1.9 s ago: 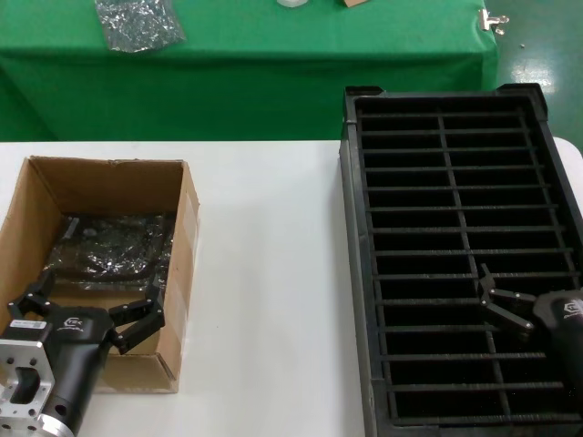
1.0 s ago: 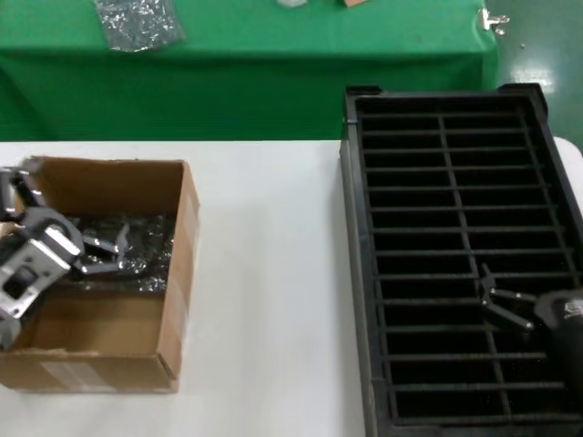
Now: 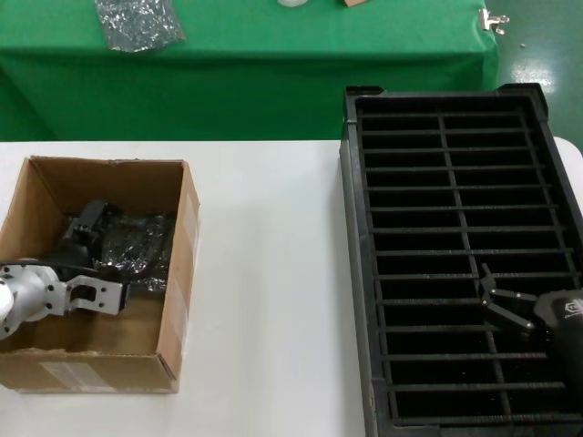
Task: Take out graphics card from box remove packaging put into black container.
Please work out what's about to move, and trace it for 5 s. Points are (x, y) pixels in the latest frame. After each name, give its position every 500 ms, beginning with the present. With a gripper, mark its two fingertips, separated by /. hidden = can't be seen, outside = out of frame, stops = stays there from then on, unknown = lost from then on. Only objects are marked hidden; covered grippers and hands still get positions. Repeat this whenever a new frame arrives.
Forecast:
graphics card: (108, 250) (108, 249) (108, 247) (104, 239) (101, 231) (98, 225) (95, 228) (103, 238) (108, 247) (104, 256) (102, 258)
translucent antistatic bag: (111, 253) (112, 251) (112, 249) (109, 240) (106, 232) (103, 226) (101, 230) (109, 239) (113, 247) (110, 255) (109, 258)
robot's left gripper: (118, 213)/(109, 285) (122, 204)/(115, 268) (117, 223)/(112, 267) (115, 230)/(112, 253) (111, 224)/(111, 230) (109, 222)/(109, 227) (101, 226)/(101, 231) (114, 229)/(114, 234) (115, 244)/(115, 249) (115, 262)/(115, 269) (113, 266)/(113, 270)

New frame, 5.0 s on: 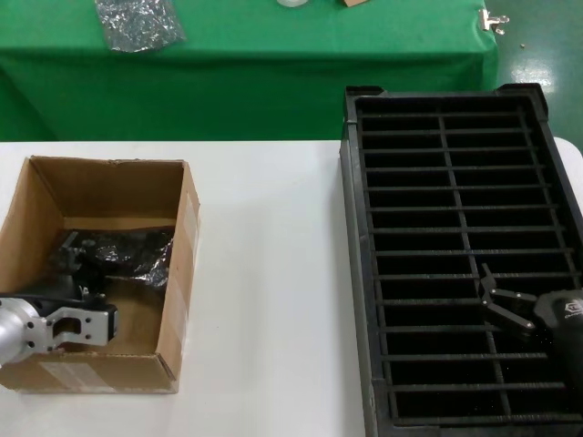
graphics card: (102, 258) (104, 256) (101, 212) (114, 182) (148, 191) (192, 221) (237, 252) stops
translucent antistatic bag: (109, 258) (111, 254) (108, 211) (124, 183) (159, 192) (203, 223) (248, 253) stops
robot's left gripper: (113, 266)/(113, 270) (107, 248)/(107, 252) (89, 199)/(90, 204) (73, 155)/(75, 161) (168, 203)/(169, 209) (217, 237)/(218, 243) stops
robot's right gripper: (484, 269)/(581, 255) (484, 269)/(581, 255) (484, 269)/(581, 255) (484, 269)/(581, 255) (484, 269)/(581, 255) (483, 268)/(581, 253) (387, 257)/(479, 214) (324, 287)/(402, 216) (309, 278)/(365, 215) (314, 275)/(341, 239) (329, 281)/(338, 266)

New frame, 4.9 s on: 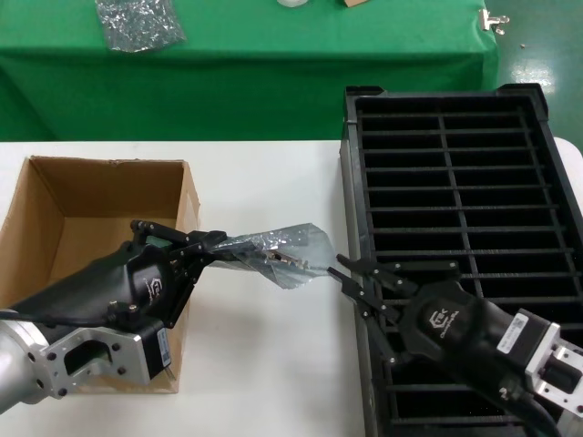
graphics card: (237, 252) (237, 252) (237, 252) (237, 253) (237, 253) (234, 257) (233, 259) (235, 256) (237, 251) (243, 242) (277, 224)
translucent antistatic bag: (248, 250) (248, 252) (248, 252) (248, 253) (247, 253) (244, 259) (242, 262) (242, 259) (241, 255) (240, 244) (242, 220)
robot's right gripper: (332, 282)/(345, 262) (300, 289)/(304, 283) (291, 280)/(293, 274) (287, 298)/(288, 292) (294, 266)/(295, 261) (278, 281)/(279, 275) (277, 285)/(278, 279) (271, 279)/(276, 258) (260, 277)/(265, 254) (268, 267)/(271, 255) (311, 240)/(315, 227)

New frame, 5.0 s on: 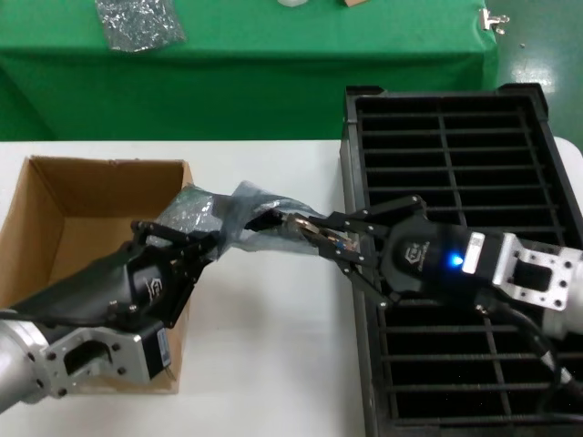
graphics card: (277, 224) (351, 210) (445, 218) (445, 211) (445, 211) (468, 286) (490, 352) (472, 346) (458, 330) stops
translucent antistatic bag: (242, 220) (259, 219) (266, 230) (266, 237) stops
robot's right gripper: (311, 240)/(315, 227) (390, 221)/(395, 207) (475, 227)/(478, 213) (474, 221)/(477, 207) (472, 222)/(475, 208) (493, 281)/(491, 267) (521, 348)/(515, 333) (502, 341)/(496, 327) (490, 322)/(486, 309) (496, 318)/(493, 305) (494, 319)/(490, 307)

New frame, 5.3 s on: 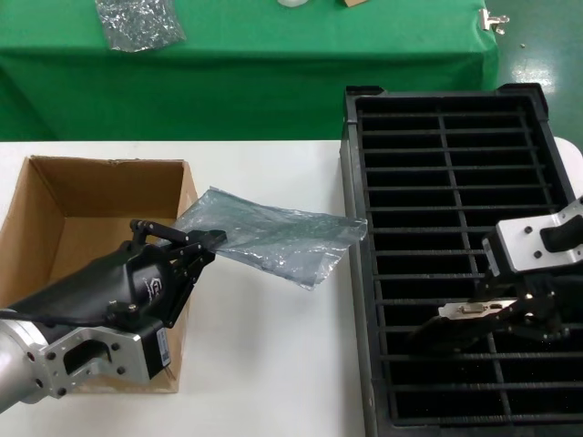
graphics card: (457, 328) (454, 332) (451, 337) stops
translucent antistatic bag: (266, 237) (280, 234) (294, 231) (302, 232) (288, 251) (278, 269) (286, 287) (294, 305) (300, 320) stops
robot's left gripper: (217, 237)/(218, 243) (217, 237)/(218, 243) (217, 238)/(218, 243) (260, 236)/(263, 242) (264, 285)/(269, 286) (259, 283)/(265, 283) (243, 238)/(265, 244) (218, 192)/(270, 212) (198, 187)/(279, 219) (165, 193)/(260, 224) (123, 214)/(220, 235)
robot's right gripper: (485, 320)/(480, 306) (486, 320)/(476, 290) (509, 298)/(494, 236) (519, 314)/(496, 217) (523, 319)/(497, 211) (524, 320)/(497, 210) (524, 320)/(497, 210) (453, 325)/(433, 215) (343, 314)/(348, 201) (294, 270)/(337, 162) (330, 224)/(408, 149)

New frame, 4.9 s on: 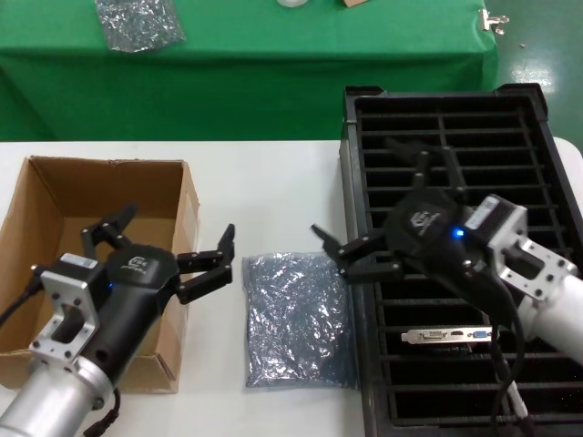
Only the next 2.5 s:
robot's left gripper: (132, 209)/(229, 232) (82, 246)/(180, 257) (52, 276)/(151, 280) stops
robot's right gripper: (316, 231)/(388, 147) (405, 228)/(497, 188) (469, 261)/(567, 246) stops

